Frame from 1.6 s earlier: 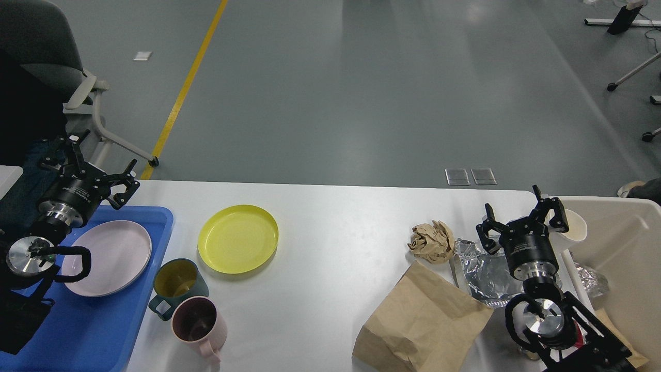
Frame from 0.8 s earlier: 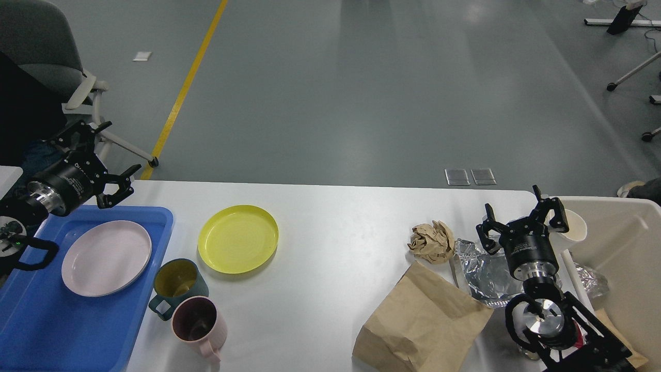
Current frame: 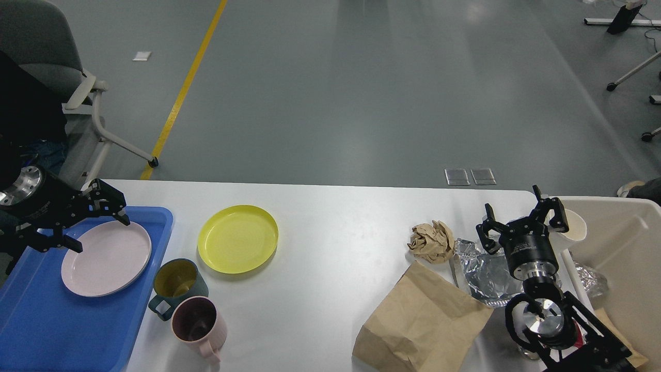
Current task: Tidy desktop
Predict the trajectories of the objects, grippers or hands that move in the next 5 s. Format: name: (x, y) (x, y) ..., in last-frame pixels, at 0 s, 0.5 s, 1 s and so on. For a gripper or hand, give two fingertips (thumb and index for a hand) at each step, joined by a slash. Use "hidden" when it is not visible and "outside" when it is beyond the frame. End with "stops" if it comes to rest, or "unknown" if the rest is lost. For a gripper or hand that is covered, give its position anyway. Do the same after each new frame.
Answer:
dark teal mug: (179, 286) (179, 286) (179, 286) (179, 286) (179, 284) (181, 267) (111, 263) (33, 299) (10, 303) (26, 320) (24, 330)
robot's left gripper: (122, 223)/(76, 246) (147, 230)/(98, 238) (185, 275)/(139, 278) (183, 282)/(148, 284) (162, 294)/(162, 294) (166, 276)/(166, 276) (81, 248)/(81, 248) outside outside (14, 316)/outside (41, 275)/outside

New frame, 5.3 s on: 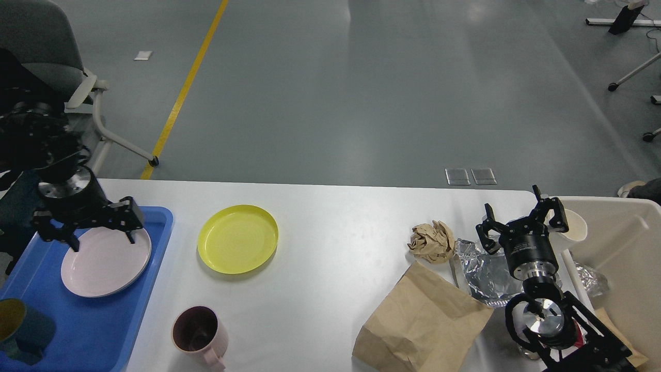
pink mug: (200, 335) (200, 335) (200, 335) (200, 335) (203, 333) (179, 298) (120, 286) (86, 313) (80, 332) stops
robot's left gripper: (132, 239)/(81, 245) (201, 294)/(153, 289) (195, 305)/(148, 300) (199, 322)/(157, 316) (180, 332)/(180, 332) (173, 300)/(173, 300) (84, 281)/(84, 281) (52, 329)/(52, 329) (60, 331)/(41, 335) (77, 291)/(21, 303) (154, 223)/(108, 224)

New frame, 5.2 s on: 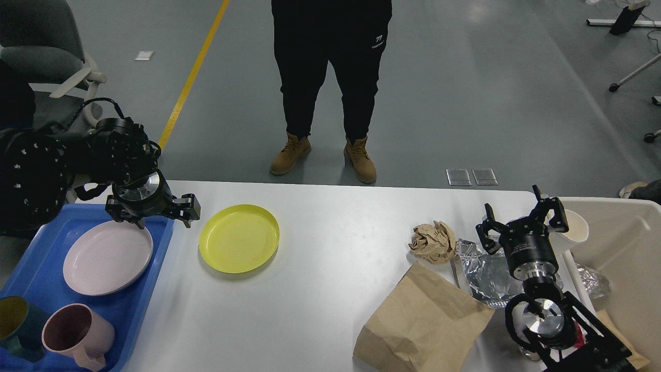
yellow plate: (239, 239) (239, 239) (239, 239) (238, 254) (237, 275) (224, 256) (167, 212) (103, 221) (104, 241) (105, 257) (105, 257)
robot's left gripper: (186, 221)/(144, 222) (211, 225)/(174, 231) (216, 245)/(181, 254) (206, 266)/(191, 270) (194, 287)/(194, 287) (181, 267)/(181, 267) (105, 204)/(105, 204) (34, 236)/(34, 236) (52, 248)/(44, 251) (69, 214)/(24, 235) (126, 178)/(106, 212)

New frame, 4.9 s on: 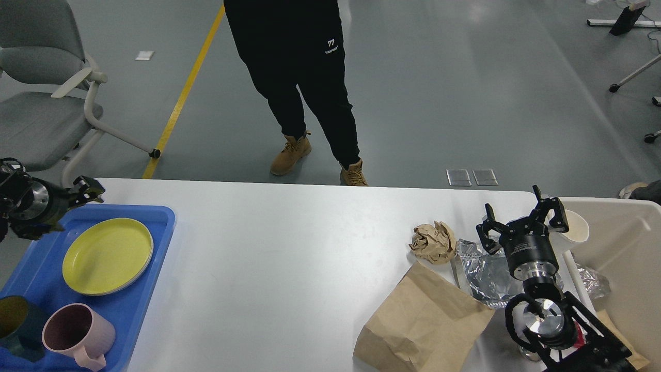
robot's left gripper: (119, 185)/(92, 217) (81, 122)/(111, 158) (39, 103)/(86, 131) (101, 91)/(141, 120) (153, 148)/(186, 174) (150, 151)/(186, 173) (117, 149)/(161, 163) stops
robot's right gripper: (530, 183)/(487, 200) (530, 183)/(487, 200) (530, 183)/(487, 200) (530, 183)/(487, 200) (530, 183)/(487, 200) (530, 183)/(487, 200) (530, 183)/(487, 200) (530, 183)/(487, 200) (533, 181)/(490, 198) (583, 159)/(536, 176) (607, 188)/(559, 200)

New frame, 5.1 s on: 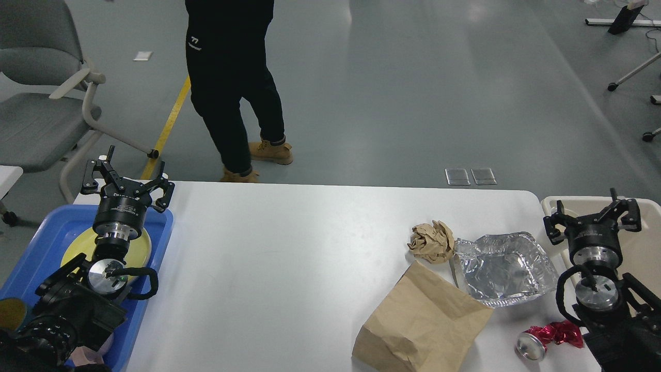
crumpled brown paper ball: (433, 242) (433, 242) (433, 242) (433, 242) (433, 242) (433, 242) (433, 242) (433, 242) (434, 244) (437, 236) (481, 165)
grey office chair: (41, 103) (41, 103) (37, 104) (20, 110) (0, 124) hidden hidden hidden (31, 104) (81, 108) (121, 97)
human hand: outside (158, 29)/(169, 33) outside (45, 10)/(40, 23) outside outside outside outside (20, 11)/(9, 19) (28, 2)/(22, 6) outside
robot's right gripper: (609, 188)/(561, 199) (610, 137)/(559, 149) (570, 92)/(524, 121) (455, 132)/(451, 170) (448, 124)/(457, 160) (442, 193)/(480, 203) (403, 202)/(440, 209) (405, 227)/(442, 224) (420, 240)/(443, 238) (431, 235)/(431, 235) (465, 153)/(465, 153)

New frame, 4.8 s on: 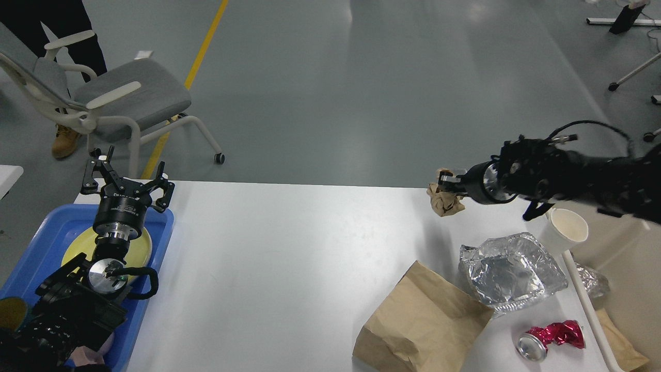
crumpled brown paper ball: (446, 195) (540, 112) hidden (619, 345) stops
white paper cup: (562, 231) (562, 231) (562, 231) (562, 231) (562, 231) (562, 231) (562, 231) (562, 231) (562, 231) (557, 232) (570, 180)
grey office chair: (109, 105) (141, 83) (185, 62) (211, 47) (219, 33) (220, 21) (215, 15) (218, 13) (247, 15) (271, 23) (249, 39)
robot's right gripper: (446, 191)/(446, 191) (525, 93)/(525, 93) outside (655, 241)/outside (607, 184)/(652, 206) (535, 150)/(582, 170) (576, 207)/(622, 223) (583, 233)/(611, 246) (576, 234)/(595, 242) (576, 237)/(576, 237) (590, 194)/(590, 194)

